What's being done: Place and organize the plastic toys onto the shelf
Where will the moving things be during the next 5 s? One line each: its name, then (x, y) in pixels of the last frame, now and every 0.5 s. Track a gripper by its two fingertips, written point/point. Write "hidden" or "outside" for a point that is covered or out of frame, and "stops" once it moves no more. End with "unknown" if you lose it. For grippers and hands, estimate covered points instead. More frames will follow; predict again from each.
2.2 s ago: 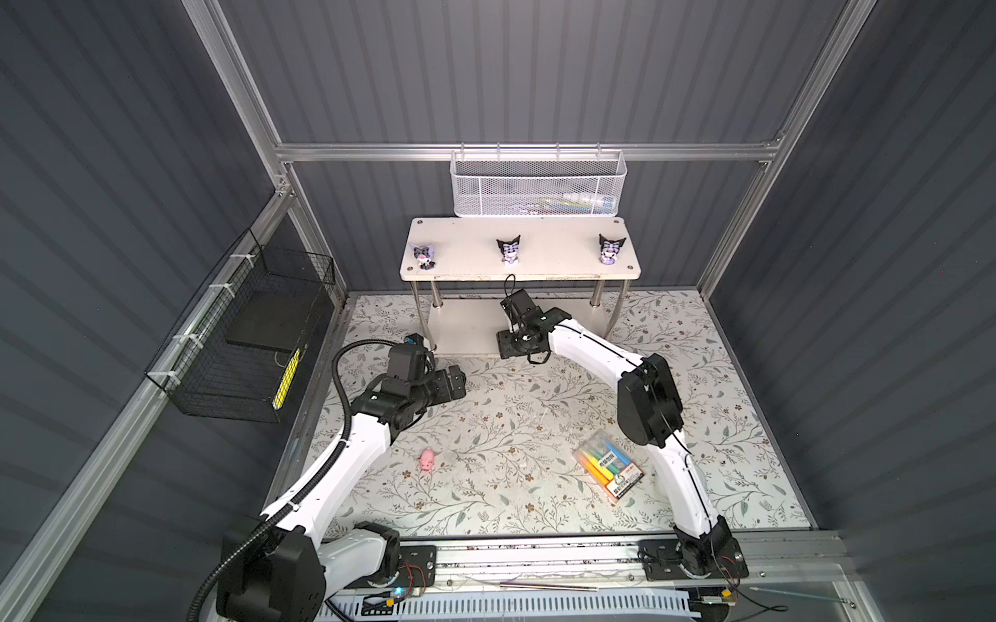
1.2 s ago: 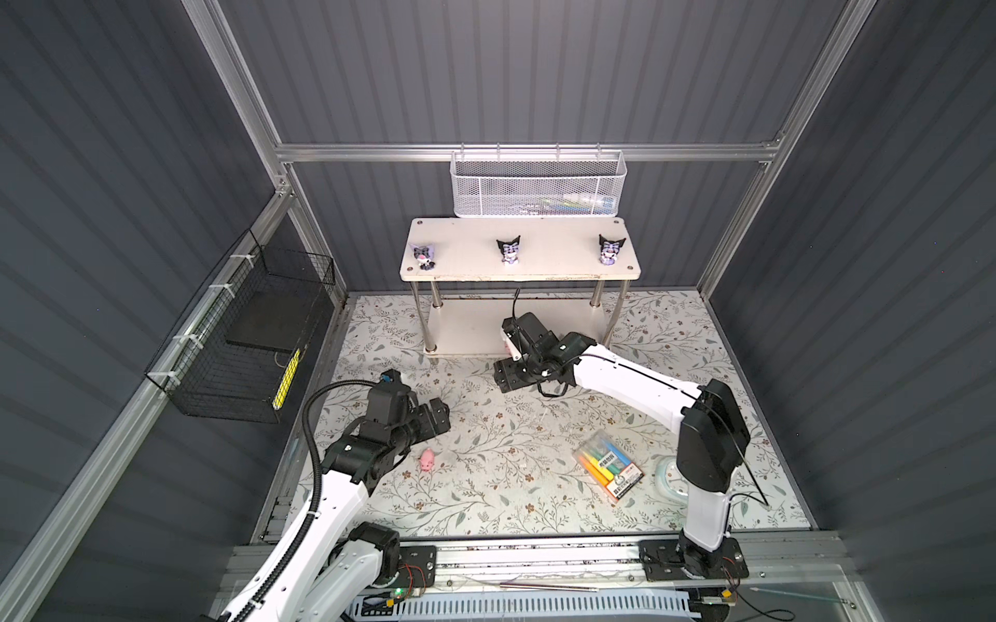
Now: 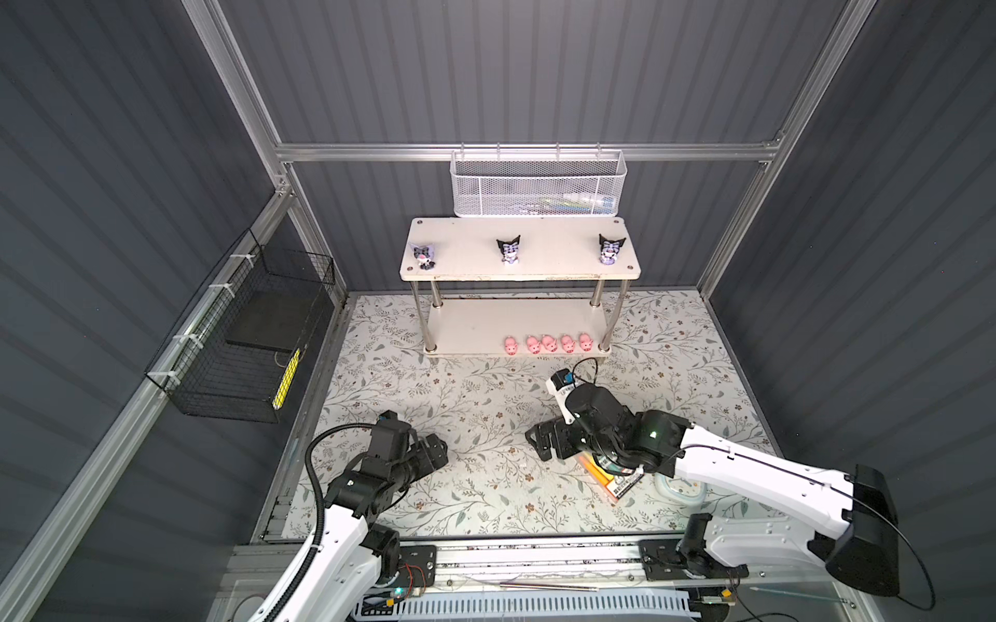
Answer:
robot's left gripper: (412, 464)/(445, 445) (413, 468)/(446, 450) (414, 469)/(446, 453) (420, 470)/(452, 458) (431, 462)/(458, 454) (431, 458)/(461, 450) (424, 460)/(455, 451) (431, 457)/(454, 450) (429, 456)/(450, 450) (434, 452)/(447, 448) (440, 447)/(450, 444)
robot's right gripper: (527, 435)/(562, 421) (539, 426)/(575, 412) (546, 427)/(579, 415) (557, 414)/(589, 406) (558, 415)/(590, 407) (559, 420)/(591, 412) (562, 424)/(593, 417) (564, 427)/(596, 420) stops

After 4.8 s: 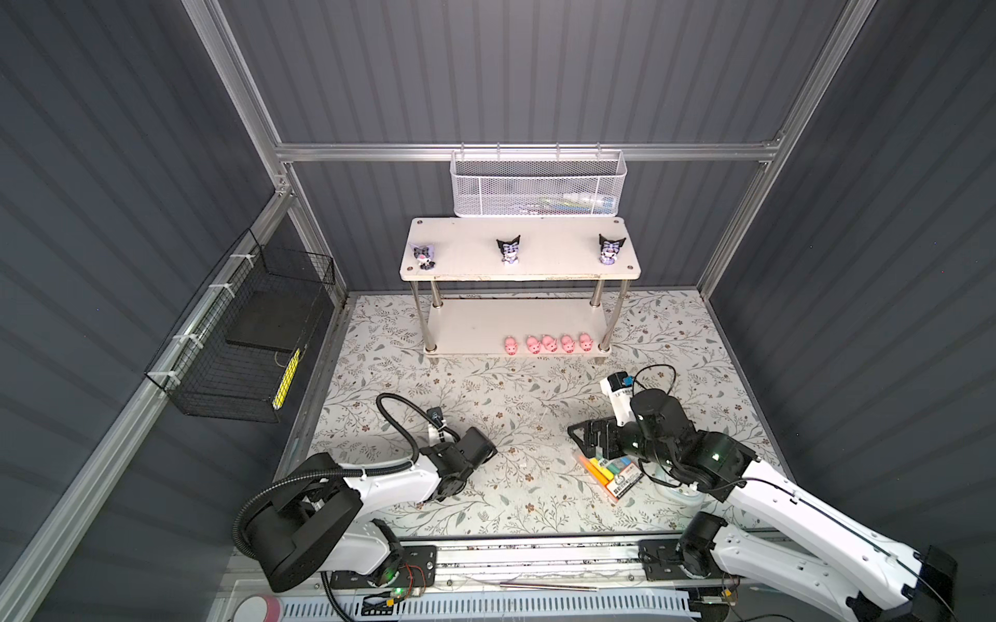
robot's left gripper: (437, 449)/(447, 446) (451, 431)/(461, 429) (460, 394)/(469, 393) (474, 355)/(482, 355) (474, 344)/(481, 344) (475, 342)/(484, 342) (471, 341)/(488, 341) (468, 340)/(492, 340) (465, 331)/(493, 331) (465, 331)/(496, 331) (473, 351)/(510, 354)
robot's right gripper: (569, 430)/(602, 423) (569, 430)/(602, 423) (572, 428)/(605, 421) (572, 427)/(605, 420) (577, 428)/(610, 421) (580, 428)/(613, 422) (580, 428)/(613, 422) (580, 427)/(613, 422) (581, 427)/(615, 422) (582, 414)/(615, 407) (576, 396)/(608, 387)

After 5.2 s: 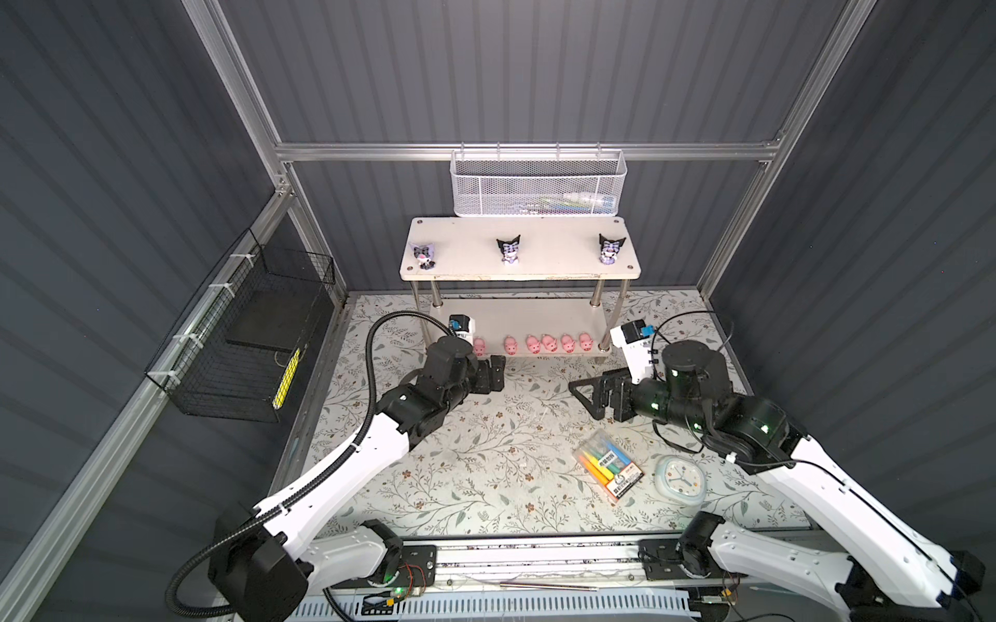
robot's left gripper: (466, 358)/(504, 360) (455, 356)/(496, 358) (447, 354)/(490, 357) (440, 354)/(484, 356) stops
robot's right gripper: (570, 386)/(601, 376) (551, 310)/(568, 307) (539, 236)/(553, 237) (537, 228)/(547, 232) (531, 221)/(539, 226) (519, 225)/(527, 229) (515, 228)/(523, 232) (513, 228)/(521, 232) stops

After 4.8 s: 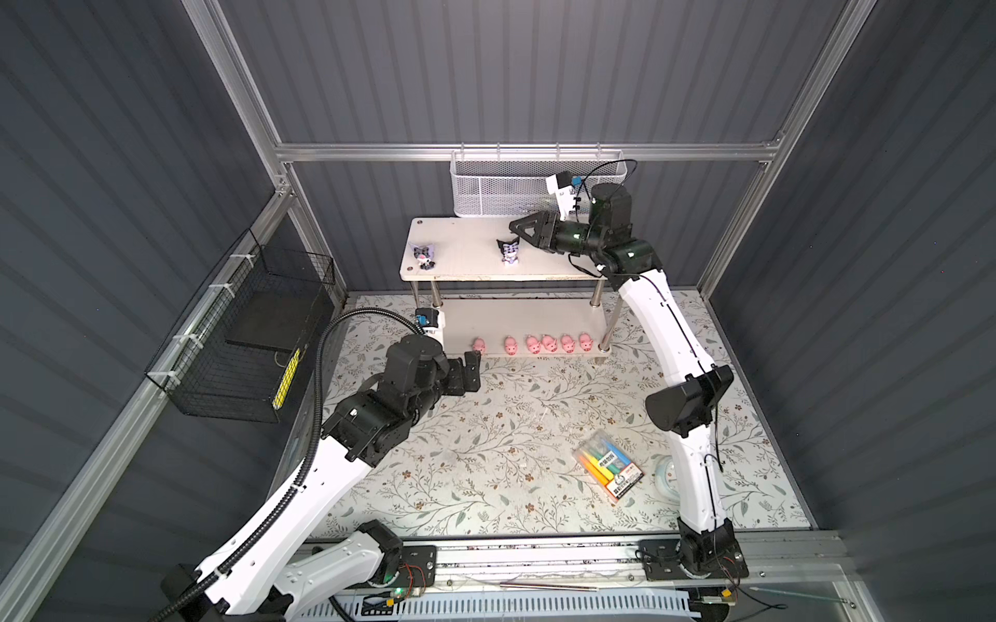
robot's left gripper: (435, 354)/(479, 355) (434, 354)/(478, 355) (434, 354)/(478, 355) (434, 354)/(477, 354) (432, 355)/(476, 355) (426, 356)/(473, 357) (413, 378)/(460, 378) (391, 412)/(434, 400) (371, 414)/(411, 398) (362, 407)/(401, 391) (365, 404)/(403, 391)
robot's right gripper: (508, 226)/(515, 230) (507, 234)/(514, 237) (509, 234)/(516, 237) (508, 237)/(516, 240) (511, 236)/(520, 238) (520, 223)/(540, 226) (575, 304)/(604, 298) (617, 394)/(656, 395) (638, 400)/(682, 410) (649, 396)/(692, 408) (663, 381)/(705, 393)

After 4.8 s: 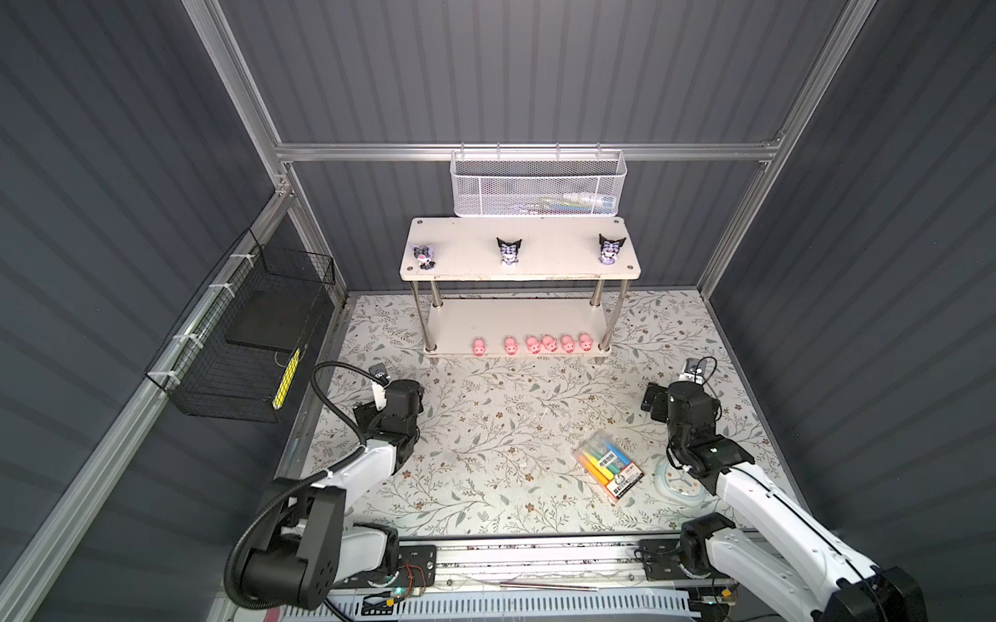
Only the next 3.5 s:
robot's left gripper: (362, 405)/(401, 390) (363, 396)/(401, 385) (366, 387)/(403, 376) (380, 379)/(416, 374) stops
robot's right gripper: (654, 384)/(698, 395) (673, 374)/(714, 390) (663, 368)/(702, 378) (655, 366)/(693, 373) stops

